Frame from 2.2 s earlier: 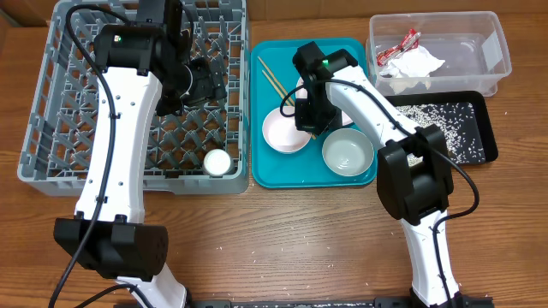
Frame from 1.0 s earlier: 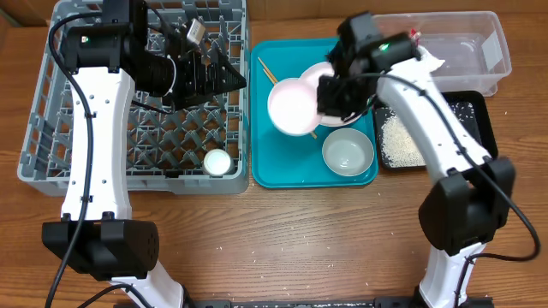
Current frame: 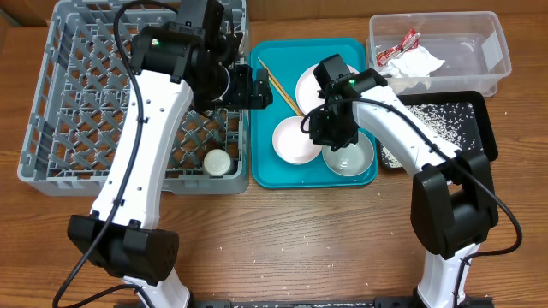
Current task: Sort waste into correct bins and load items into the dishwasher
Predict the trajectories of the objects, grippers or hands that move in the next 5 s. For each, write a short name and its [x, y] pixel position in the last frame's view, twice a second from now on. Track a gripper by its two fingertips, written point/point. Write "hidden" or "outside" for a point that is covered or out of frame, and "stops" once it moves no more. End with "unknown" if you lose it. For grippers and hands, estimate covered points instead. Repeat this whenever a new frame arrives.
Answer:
small pink bowl: [297, 140] [297, 140] [297, 140] [297, 140] [297, 140] [303, 139] [278, 82] [213, 31] [190, 25] [202, 38] [216, 52]
robot's left gripper: [228, 102]/[270, 99] [235, 93]/[277, 96] [266, 110]/[299, 120] [276, 126]/[287, 131] [278, 125]/[287, 129] [282, 130]/[282, 130] [269, 115]/[269, 115] [167, 10]/[167, 10] [180, 25]/[180, 25] [191, 38]/[191, 38] [217, 45]/[224, 50]
robot's right gripper: [315, 142]/[326, 143] [353, 98]/[367, 103] [401, 82]/[426, 92] [398, 85]/[425, 95] [398, 85]/[425, 96] [398, 85]/[426, 96] [391, 83]/[434, 99] stops

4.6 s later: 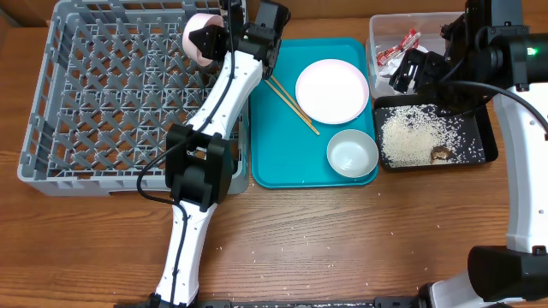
small pink bowl: [203, 39] [219, 56] [225, 64] [225, 64] [225, 64] [225, 64] hidden hidden [225, 64] stops
pale grey bowl: [352, 153] [352, 153] [352, 153] [351, 153] [349, 149] [347, 145] [273, 92] [220, 87] [193, 90] [194, 86] [195, 98]
robot's left gripper: [191, 38]/[191, 38] [223, 48]/[234, 55] [241, 65]/[262, 75] [324, 125]/[346, 128] [323, 140]/[337, 141] [326, 143]/[326, 143] [257, 88]/[257, 88] [181, 86]/[181, 86] [179, 95]/[179, 95] [180, 93]/[180, 93] [182, 103]/[182, 103]

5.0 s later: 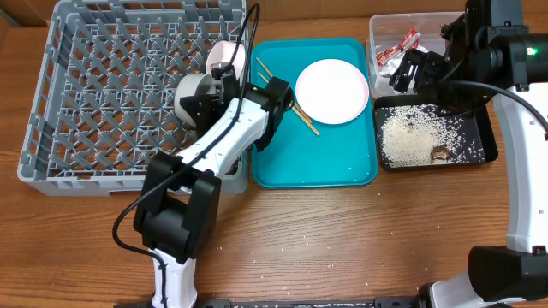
pale grey bowl: [195, 98] [214, 111] [216, 113] [217, 114] stops
pink plate: [332, 92] [332, 92] [332, 92] [332, 92] [332, 92] [332, 92] [333, 91] [326, 84] [273, 58] [198, 43] [177, 46]
robot's left gripper: [182, 103]/[182, 103] [199, 112]/[216, 116] [219, 112]/[247, 121] [287, 81]/[318, 80] [288, 94]/[315, 87] [291, 95]/[308, 91] [298, 94]/[298, 94] [293, 80]/[293, 80] [231, 29]/[231, 29] [138, 18]/[138, 18] [130, 21]/[130, 21]

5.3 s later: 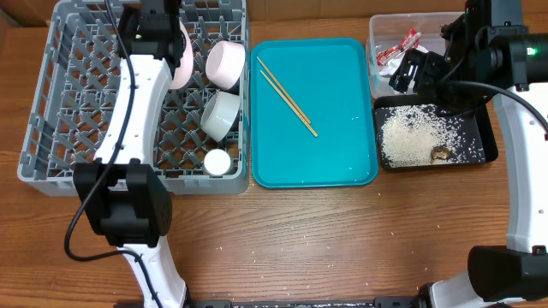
robot's left gripper: [133, 28]/[133, 28] [123, 25]/[154, 37] [159, 31]/[191, 43] [271, 68]/[294, 68] [303, 107]/[324, 102] [298, 103]/[318, 97] [287, 105]/[310, 97] [289, 100]/[313, 91] [290, 99]/[314, 89] [288, 105]/[311, 95] [288, 103]/[312, 94]

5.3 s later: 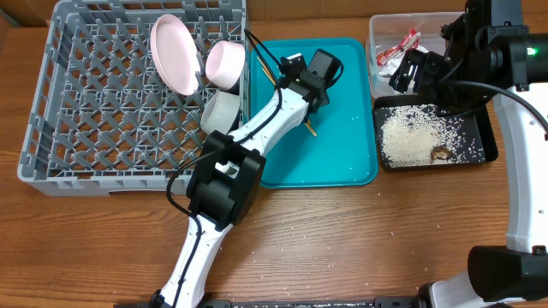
wooden chopstick: [289, 104] [289, 104] [289, 104] [289, 104] [289, 102] [290, 101] [293, 99] [295, 98] stops
robot's left gripper: [289, 100]/[313, 92] [289, 98]/[314, 89] [291, 95]/[316, 85] [289, 98]/[315, 88] [289, 99]/[315, 90] [290, 99]/[316, 89] [295, 103]/[320, 94] [301, 106]/[326, 99] [313, 111]/[339, 109] [327, 110]/[353, 115] [331, 105]/[357, 112]

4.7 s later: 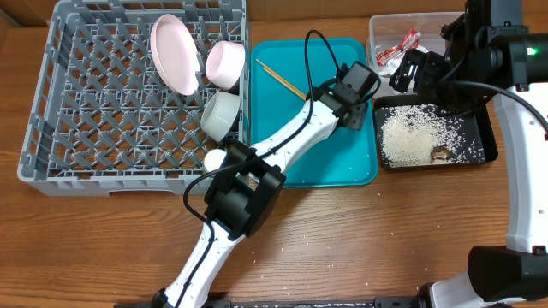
wooden chopstick: [289, 86] [289, 86] [289, 86] [295, 85] [300, 84] [304, 87] stops
wooden chopstick: [296, 95] [296, 95] [296, 95] [301, 93] [305, 93] [307, 99] [308, 102] [307, 101] [285, 110] hidden [214, 133]
robot's left gripper: [330, 107]/[355, 113] [329, 113]/[354, 120] [325, 123]/[345, 125] [313, 112]/[323, 108] [316, 116]/[322, 114] [312, 136]/[319, 133] [313, 145]/[326, 141] [317, 137]/[318, 137] [292, 131]/[292, 131] [220, 103]/[221, 103] [209, 150]/[209, 150]

